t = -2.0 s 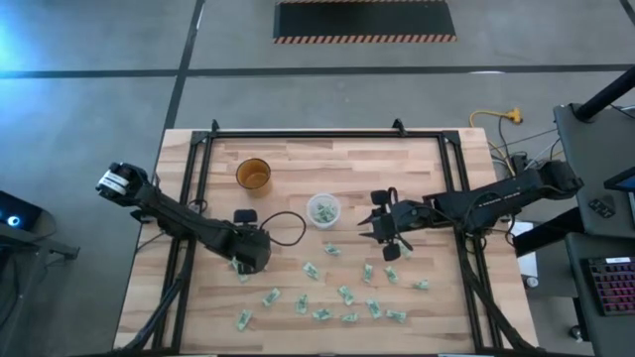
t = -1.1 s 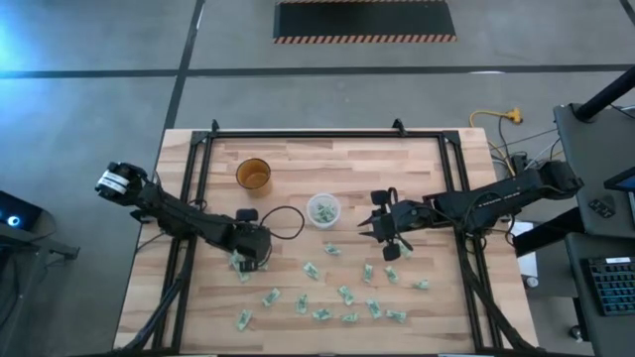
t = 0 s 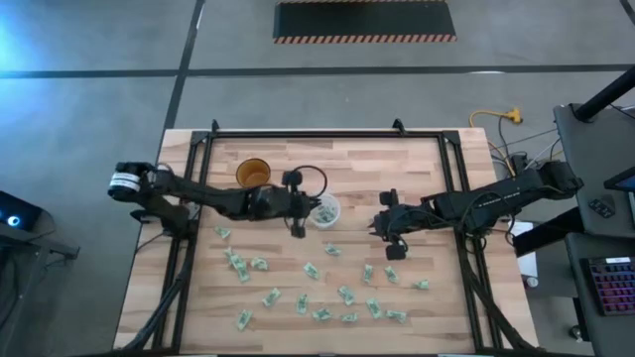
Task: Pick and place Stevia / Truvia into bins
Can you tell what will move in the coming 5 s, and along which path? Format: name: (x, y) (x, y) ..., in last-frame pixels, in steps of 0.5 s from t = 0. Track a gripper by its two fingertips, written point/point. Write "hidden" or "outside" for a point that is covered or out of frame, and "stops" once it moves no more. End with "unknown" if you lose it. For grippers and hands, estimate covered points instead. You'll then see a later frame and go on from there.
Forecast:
green sweetener packet: (405, 251) hidden hidden hidden hidden hidden hidden (346, 218) (332, 205) (326, 208) (324, 212)
robot's left gripper: (321, 200)/(321, 201) (327, 202)/(327, 203) (325, 197)/(325, 208) (319, 208)/(318, 221) (316, 211)/(315, 224) (315, 213)/(313, 226) (296, 224)/(295, 237) (287, 231)/(288, 244) (286, 236)/(288, 248) (286, 237)/(287, 249) (276, 257)/(275, 269)
robot's right gripper: (370, 233)/(370, 228) (377, 234)/(377, 230) (393, 235)/(395, 231) (401, 244)/(404, 241) (401, 246)/(403, 242) (399, 245)/(399, 245) (372, 232)/(372, 232) (347, 215)/(347, 215) (330, 204)/(330, 204) (328, 202)/(328, 198) (341, 221)/(340, 212)

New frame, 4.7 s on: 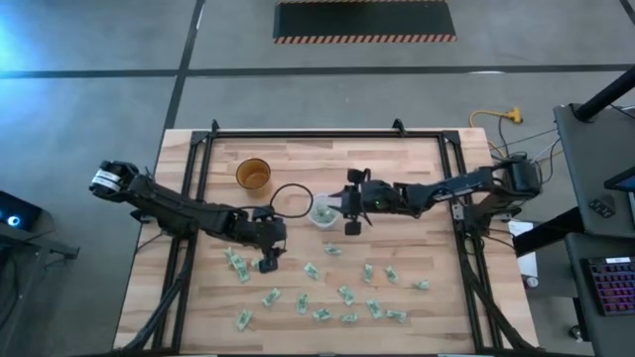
green sweetener packet: (259, 264) hidden hidden hidden hidden (293, 230) (307, 220) (323, 210) stops
robot's left gripper: (285, 238)/(286, 250) (273, 264)/(272, 277) (262, 259)/(263, 271) (263, 258)/(264, 270) (265, 265)/(265, 268) (284, 238)/(284, 238) (313, 213)/(313, 213) (321, 206)/(321, 207) (324, 202)/(323, 213) (321, 212)/(319, 225) (317, 218)/(314, 232)
robot's right gripper: (329, 206)/(330, 198) (349, 229)/(347, 220) (353, 236)/(351, 228) (353, 236)/(351, 228) (356, 236)/(354, 229) (371, 237)/(371, 231) (381, 244)/(382, 240) (381, 246)/(381, 242) (375, 251)/(375, 247) (381, 268)/(381, 264) (386, 269)/(387, 266)

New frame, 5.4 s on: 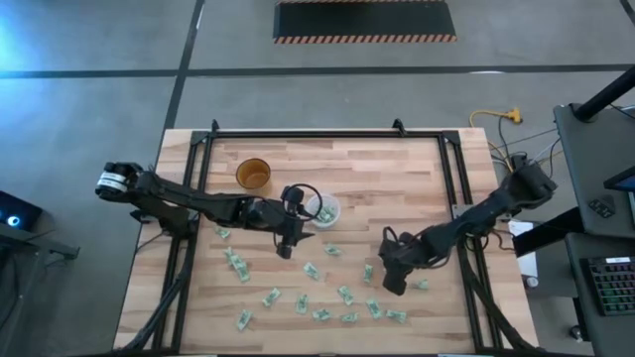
green sweetener packet: hidden hidden hidden hidden (352, 229) (336, 217) (323, 209) stops
robot's left gripper: (317, 218)/(314, 232) (316, 218)/(313, 232) (316, 218)/(314, 231) (316, 217)/(313, 231) (299, 214)/(298, 228) (287, 231)/(286, 244) (286, 234)/(286, 248) (286, 234)/(286, 248) (262, 250)/(263, 262) (227, 238)/(230, 246) (221, 230)/(222, 239)
robot's right gripper: (389, 272)/(390, 269) (384, 274)/(385, 268) (387, 277)/(388, 270) (387, 272)/(387, 272) (357, 236)/(357, 235) (327, 210)/(327, 210) (325, 202)/(325, 202) (325, 205)/(325, 199) (342, 228)/(340, 219) (345, 233)/(343, 225) (344, 233)/(343, 226)

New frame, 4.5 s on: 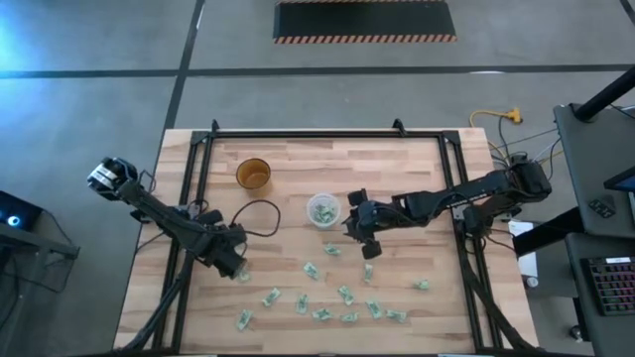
green sweetener packet: hidden hidden hidden hidden hidden hidden (290, 226) (319, 207) (323, 211) stops
robot's left gripper: (227, 238)/(230, 246) (221, 230)/(222, 239) (222, 230)/(223, 239) (226, 226)/(228, 234) (226, 229)/(226, 230) (252, 231)/(252, 231) (295, 225)/(295, 225) (320, 208)/(320, 208) (323, 201)/(323, 207) (306, 212)/(306, 225) (289, 235)/(287, 248)
robot's right gripper: (345, 233)/(343, 225) (344, 233)/(343, 226) (344, 233)/(343, 226) (344, 233)/(343, 226) (345, 232)/(343, 227) (345, 232)/(344, 227) (369, 230)/(369, 226) (376, 230)/(376, 227) (377, 233)/(377, 229) (360, 254)/(359, 250) (344, 258)/(342, 254)

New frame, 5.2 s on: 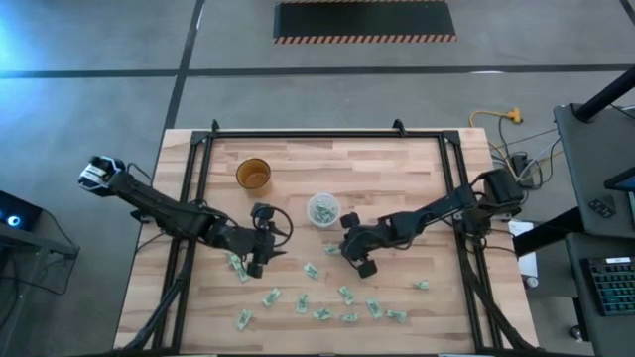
green sweetener packet: (332, 250) (332, 250) (332, 250) (332, 250) (332, 250) (331, 246) (327, 234) (324, 224) (323, 219) (321, 213) (320, 210)
robot's left gripper: (288, 235)/(286, 249) (289, 235)/(287, 248) (288, 235)/(287, 248) (288, 235)/(287, 248) (288, 235)/(286, 248) (287, 235)/(286, 248) (287, 235)/(286, 248) (288, 234)/(286, 247) (289, 234)/(288, 247) (289, 234)/(288, 248) (283, 249)/(281, 262)
robot's right gripper: (341, 252)/(340, 249) (341, 253)/(340, 249) (340, 255)/(337, 247) (339, 257)/(336, 248) (337, 257)/(334, 250) (337, 254)/(336, 253) (334, 247)/(334, 247) (333, 223)/(333, 223) (329, 213)/(329, 213) (330, 217)/(329, 209) (367, 237)/(367, 229)

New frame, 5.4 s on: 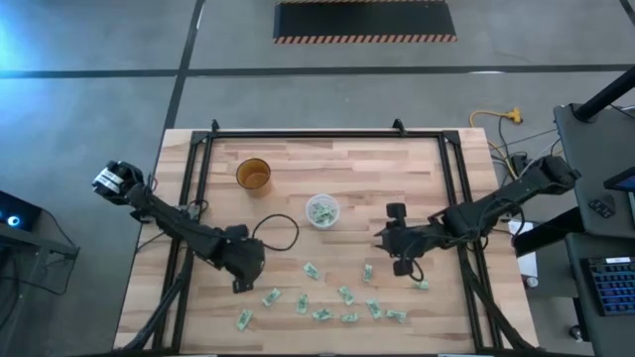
green sweetener packet: hidden hidden hidden hidden hidden (307, 231) (320, 207) (324, 206) stops
robot's left gripper: (252, 257)/(254, 269) (243, 265)/(244, 277) (239, 269)/(239, 281) (245, 273)/(244, 278) (262, 268)/(262, 269) (300, 237)/(300, 238) (321, 204)/(321, 206) (321, 200)/(321, 205) (316, 203)/(316, 216) (304, 226)/(302, 240) (300, 228)/(298, 242)
robot's right gripper: (375, 244)/(375, 237) (374, 244)/(374, 238) (373, 244)/(373, 238) (373, 244)/(373, 239) (373, 243)/(373, 239) (373, 244)/(373, 239) (374, 243)/(373, 239) (374, 243)/(373, 239) (375, 258)/(373, 252) (367, 277)/(365, 271) (365, 278)/(363, 266)

